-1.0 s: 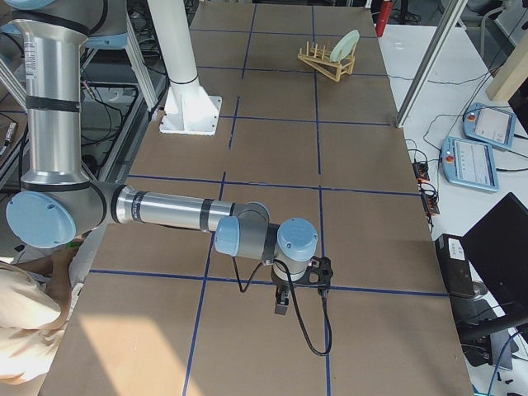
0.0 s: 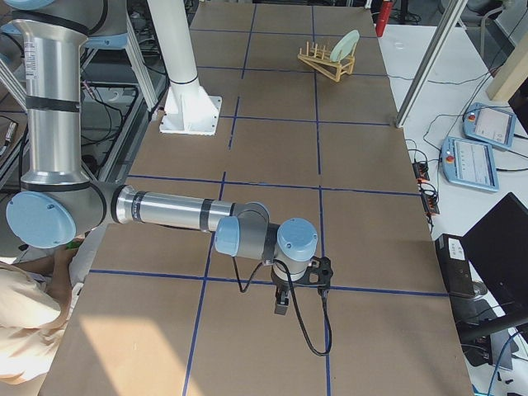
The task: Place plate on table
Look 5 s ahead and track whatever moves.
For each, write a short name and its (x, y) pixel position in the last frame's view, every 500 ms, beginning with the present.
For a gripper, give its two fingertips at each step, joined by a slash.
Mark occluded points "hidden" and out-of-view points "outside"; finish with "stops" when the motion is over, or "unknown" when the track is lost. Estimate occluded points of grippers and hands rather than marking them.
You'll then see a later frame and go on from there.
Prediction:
pale green plate: (345, 46) (345, 46) (345, 46) (345, 46) (345, 45) (344, 35) (344, 26) (333, 32) (312, 57) (294, 76) (287, 84)
right gripper: outside outside outside outside (348, 32)/(360, 27) (350, 23)/(359, 19) (353, 14)/(357, 12) (344, 24)/(347, 23) (323, 55)/(326, 54) (305, 81)/(308, 79) (296, 91)/(298, 89)

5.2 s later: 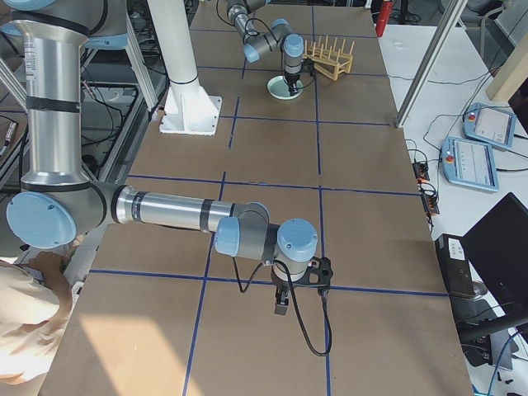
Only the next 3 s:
right gripper: (292, 95)/(295, 92) (303, 66)/(306, 62) (314, 36)/(317, 32) outside outside outside outside

